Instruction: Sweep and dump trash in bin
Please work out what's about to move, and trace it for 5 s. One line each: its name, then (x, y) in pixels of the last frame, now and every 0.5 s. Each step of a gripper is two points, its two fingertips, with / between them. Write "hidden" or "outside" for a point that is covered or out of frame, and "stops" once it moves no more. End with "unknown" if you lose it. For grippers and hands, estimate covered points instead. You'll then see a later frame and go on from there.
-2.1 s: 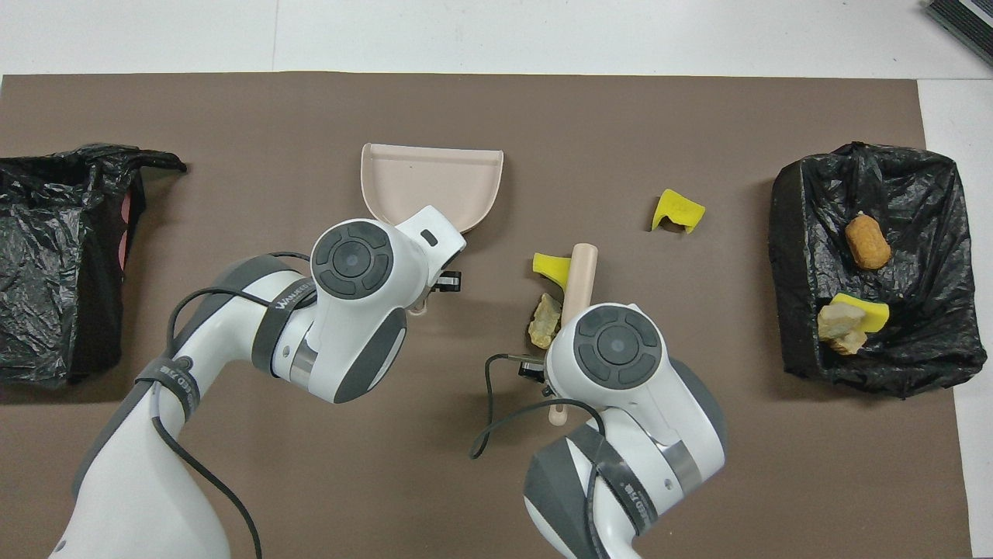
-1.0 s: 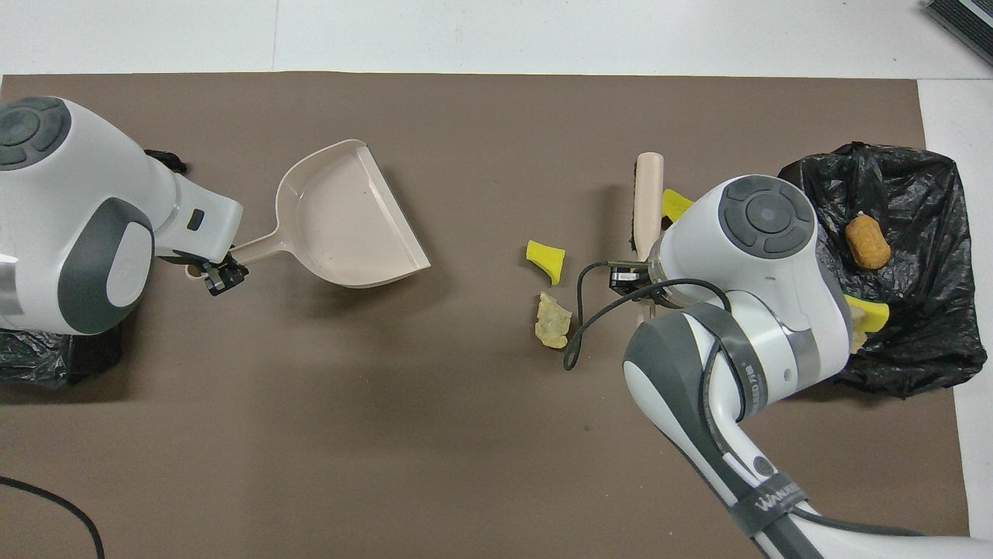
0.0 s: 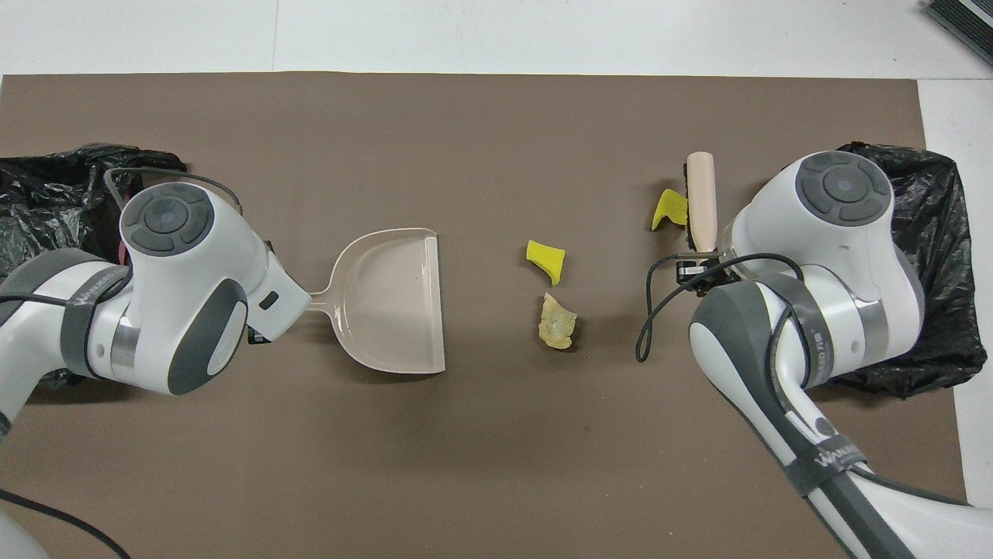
beige dustpan: (374, 301) (387, 300) (389, 300) (393, 298) stops
beige hand brush: (706, 239) (717, 248) (722, 254) (666, 274) (538, 316) (489, 325) (521, 357) (567, 398) (539, 382) (492, 361) (484, 316)
yellow sponge wedge: (545, 259) (545, 259) (545, 259) (521, 269) (456, 299) (411, 325) (410, 326) (410, 326) (409, 326) (406, 326) (398, 327)
notched yellow sponge piece: (677, 210) (677, 210) (680, 207) (626, 226) (494, 272) (446, 293) (454, 295) (461, 293) (457, 293) (447, 293) (429, 290)
pale bread chunk: (557, 321) (557, 321) (557, 321) (553, 322) (545, 323) hidden hidden (527, 341) (506, 338) (458, 331) (439, 328)
robot's left gripper: (286, 318)/(284, 298) (292, 322)/(289, 303) (294, 322)/(291, 303) (302, 323)/(298, 304) stops
robot's right gripper: (716, 294)/(698, 294) (725, 299)/(708, 300) (728, 304)/(711, 305) (646, 327)/(630, 329) (549, 372)/(533, 377) (507, 376)/(490, 382) (548, 431)/(530, 434) (592, 458)/(574, 456) (532, 434)/(515, 433) (474, 406)/(458, 406) (473, 372)/(455, 372)

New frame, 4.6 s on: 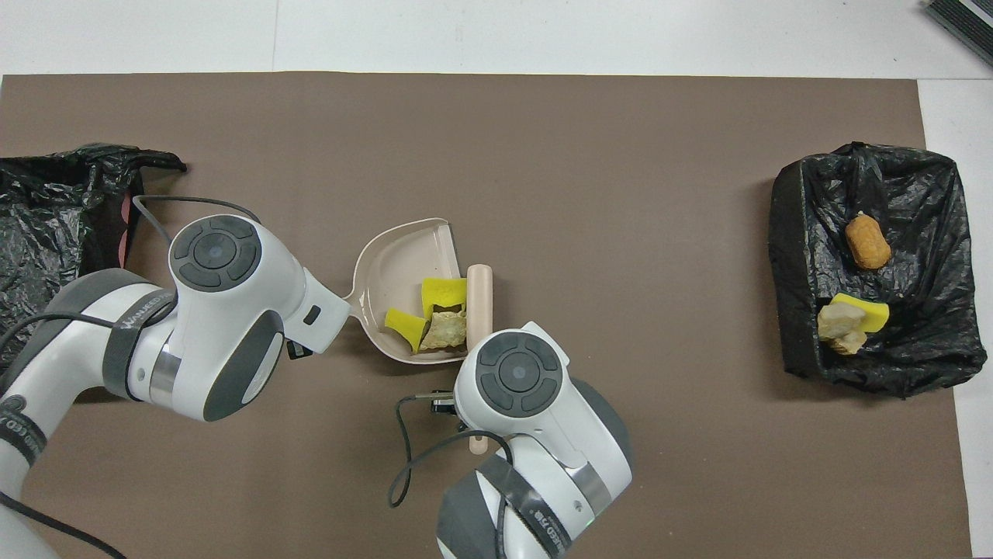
beige dustpan: (400, 293) (399, 293) (397, 292) (390, 283) (303, 254) (208, 222) (102, 247) (6, 257) (0, 245) hidden hidden
beige hand brush: (479, 356) (485, 301) (533, 279) (549, 282) (532, 308) (511, 335) (512, 332) (512, 329) (477, 344) (425, 374) (410, 399)
yellow sponge wedge: (405, 326) (396, 328) (394, 328) (386, 318) (295, 291) (197, 262) (91, 289) hidden hidden hidden hidden
notched yellow sponge piece: (444, 293) (424, 289) (424, 289) (415, 279) (330, 248) (237, 216) (128, 240) (17, 250) (5, 242) stops
pale bread chunk: (445, 329) (436, 328) (433, 331) (424, 322) (337, 297) (242, 270) (130, 297) (20, 306) (25, 306) (54, 322) (56, 321)
robot's left gripper: (306, 323)/(302, 304) (305, 323)/(301, 305) (303, 320)/(300, 301) (287, 301)/(284, 283) (221, 266)/(217, 246) (83, 254)/(81, 232) outside outside outside outside outside
robot's right gripper: (462, 403)/(445, 403) (489, 358)/(471, 358) (557, 332)/(540, 333) (580, 348)/(564, 350) (543, 375)/(525, 375) (516, 393)/(499, 393) (517, 388)/(500, 388) (516, 387)/(499, 387) (462, 407)/(446, 407) (427, 421)/(411, 422) (411, 453)/(394, 453)

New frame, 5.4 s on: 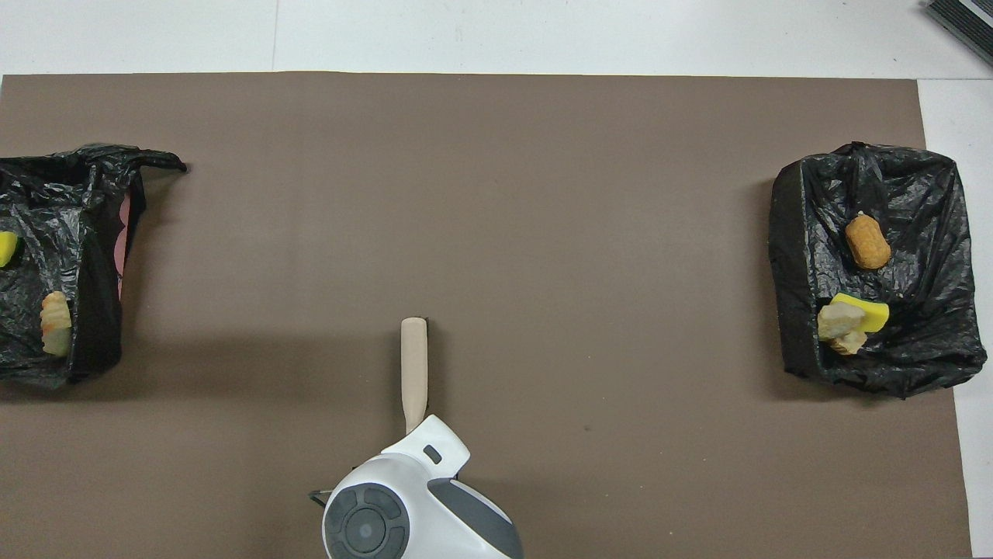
beige dustpan: hidden hidden hidden (71, 201) (143, 177) (276, 168) (396, 188) (424, 199) stops
beige hand brush: (416, 413) (414, 432) (415, 454) (420, 468) stops
robot's left gripper: outside outside outside outside (112, 251)/(92, 240) (254, 243)/(235, 237) (394, 268)/(375, 265) (417, 276)/(383, 273) (333, 226)/(273, 231) (173, 213)/(102, 214) (115, 252)/(29, 246)
robot's right gripper: (417, 468)/(400, 468) (415, 510)/(398, 511) (422, 531)/(405, 531) (429, 531)/(401, 531) (444, 515)/(382, 511) (518, 374)/(458, 354) (596, 316)/(537, 288) (723, 280)/(655, 255) (842, 278)/(757, 250) (903, 290)/(810, 266) (907, 280)/(813, 262)

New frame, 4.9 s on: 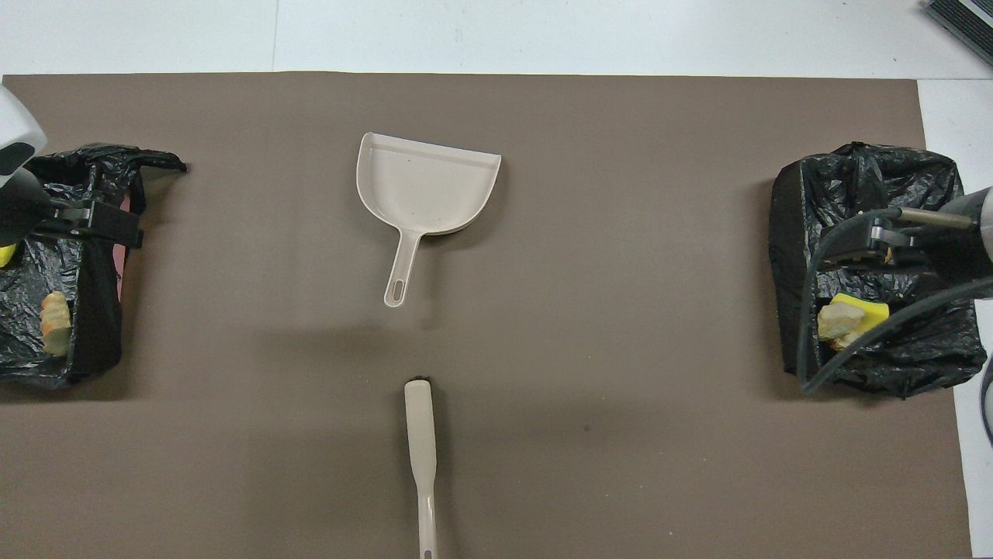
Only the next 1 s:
robot's left gripper: (125, 241)/(42, 237) (107, 263)/(20, 256) (99, 263)/(10, 256)

